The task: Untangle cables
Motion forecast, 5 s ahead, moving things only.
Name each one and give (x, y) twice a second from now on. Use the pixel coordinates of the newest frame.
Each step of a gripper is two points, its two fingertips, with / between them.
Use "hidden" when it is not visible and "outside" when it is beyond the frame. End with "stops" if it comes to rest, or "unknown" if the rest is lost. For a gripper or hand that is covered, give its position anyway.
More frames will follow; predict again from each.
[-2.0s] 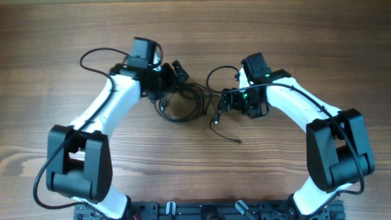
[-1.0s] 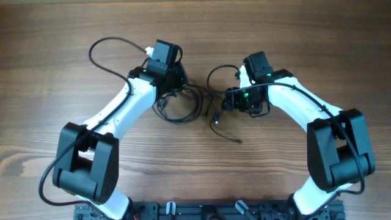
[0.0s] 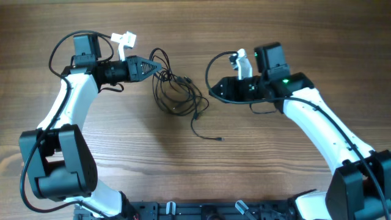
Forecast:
robot's right gripper: (210, 92)/(220, 92) (194, 92)/(206, 90) (188, 93)/(197, 91) (195, 83)/(204, 81) (192, 68)/(204, 66) (187, 62)/(203, 59) (180, 69)/(197, 66) (190, 87)/(203, 83) (184, 90)/(198, 83) (196, 74)/(208, 72) (197, 78)/(211, 77)

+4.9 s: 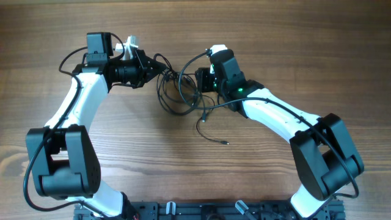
thick coiled black cable: (177, 90) (177, 90) (177, 90) (177, 90) (179, 89) (187, 83) (192, 85) (191, 85) (190, 89) (189, 93) (188, 92)
long thin black cable: (196, 105) (196, 104) (197, 104) (197, 104) (198, 102) (205, 97) (211, 100) (211, 101) (211, 104) stops
short thin black cable: (186, 89) (185, 90) (185, 91) (186, 90) (190, 86) (194, 74) (197, 76) (196, 84) (194, 92) (193, 99) (193, 98)
robot's left gripper: (165, 67)/(165, 67) (165, 67)/(165, 67) (165, 67)/(165, 67) (165, 67)/(165, 67) (165, 67)/(165, 67) (166, 67)/(166, 67) (183, 71)/(183, 71) (183, 71)/(183, 71) (179, 70)/(179, 70) (171, 71)/(171, 71) (165, 72)/(165, 72)
robot's right gripper: (196, 74)/(209, 73) (197, 86)/(210, 84) (196, 87)/(208, 85) (198, 84)/(201, 84) (205, 57)/(205, 57) (196, 50)/(197, 50) (196, 52)/(196, 52) (185, 71)/(185, 71) (172, 86)/(184, 84) (173, 90)/(185, 85) (177, 87)/(188, 82)

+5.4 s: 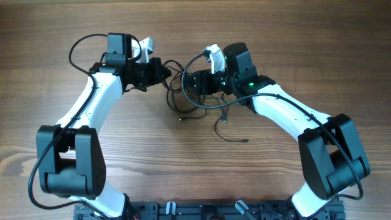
thick coiled black cable: (189, 91) (189, 90) (190, 90) (190, 90) (190, 90) (190, 90) (190, 89) (194, 87) (198, 86) (193, 81) (184, 80)
long thin black cable: (210, 105) (212, 105) (213, 106) (213, 106) (213, 106) (213, 106) (213, 106) (216, 108) (220, 108) (216, 97) (208, 92)
short thin black cable: (194, 97) (195, 95) (197, 94) (197, 92) (197, 92) (197, 92) (196, 90) (203, 87) (208, 85) (209, 87) (201, 90)
robot's left gripper: (170, 73)/(170, 73) (173, 74)/(173, 74) (178, 75)/(179, 75) (178, 75)/(179, 75) (178, 75)/(179, 75) (179, 74)/(179, 74) (179, 74)/(179, 74) (179, 74)/(179, 74) (177, 74)/(177, 74) (162, 72)/(162, 72) (146, 74)/(148, 73)
robot's right gripper: (186, 81)/(198, 78) (191, 80)/(206, 78) (191, 71)/(209, 82) (196, 60)/(201, 66) (195, 61)/(201, 68) (199, 65)/(200, 66) (186, 57)/(186, 57) (212, 60)/(212, 60) (228, 61)/(228, 61) (228, 79)/(229, 79) (216, 93)/(217, 94)

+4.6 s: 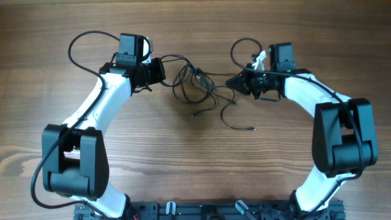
thick coiled black cable: (192, 80) (183, 80) (179, 83) (177, 85) stops
long thin black cable: (215, 95) (208, 92) (206, 93) stops
short thin black cable: (210, 87) (201, 90) stops
robot's left gripper: (160, 72)/(160, 72) (143, 74)/(145, 73) (134, 76)/(151, 70) (138, 76)/(154, 70) (146, 77)/(160, 71) (142, 75)/(159, 69) (135, 78)/(156, 70) (135, 79)/(156, 71) (127, 80)/(139, 74) (134, 79)/(134, 79) (126, 75)/(126, 75)
robot's right gripper: (227, 85)/(227, 85) (214, 94)/(216, 96) (209, 92)/(221, 97) (207, 74)/(230, 80) (213, 73)/(237, 79) (213, 73)/(237, 79) (213, 73)/(237, 79) (213, 73)/(237, 79) (213, 73)/(237, 79) (212, 69)/(236, 76) (211, 59)/(228, 78)

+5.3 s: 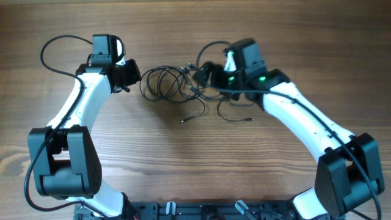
robot's left gripper: (134, 75)/(134, 75) (133, 78)/(133, 78) (134, 77)/(134, 77) (134, 76)/(134, 76) (137, 74)/(137, 74) (140, 74)/(140, 74) (140, 74)/(140, 74) (140, 74)/(140, 74) (134, 77)/(147, 70) stops
robot's right gripper: (193, 79)/(215, 87) (178, 69)/(203, 71) (154, 73)/(166, 74) (155, 78)/(166, 80) (156, 76)/(164, 79) (154, 77)/(162, 79) (156, 82)/(164, 85) (160, 87)/(160, 87) (164, 80)/(164, 80) (179, 86)/(180, 86) (186, 78)/(187, 78)

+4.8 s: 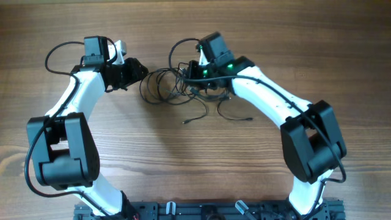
thick coiled black cable: (175, 87) (178, 86) (182, 85) (184, 86) (185, 85) stops
long thin black cable: (206, 95) (209, 95) (212, 95) stops
short thin black cable: (195, 90) (197, 89) (199, 87) (202, 85) (217, 70) (233, 56) (254, 62) (278, 81) (302, 94) (308, 113) (304, 111)
robot's left gripper: (137, 76)/(147, 71) (140, 77)/(153, 73) (148, 77)/(161, 75) (153, 78)/(157, 78) (154, 77)/(156, 77) (153, 77)/(157, 77) (147, 78)/(163, 76) (143, 79)/(167, 75) stops
robot's right gripper: (185, 79)/(185, 79) (193, 74)/(193, 74) (192, 72)/(192, 72) (190, 71)/(190, 71) (199, 55)/(199, 55) (216, 35)/(216, 35) (259, 26)/(259, 26) (291, 32)/(291, 32) (316, 71)/(316, 72) (304, 102)/(304, 102) (304, 54)/(304, 54)

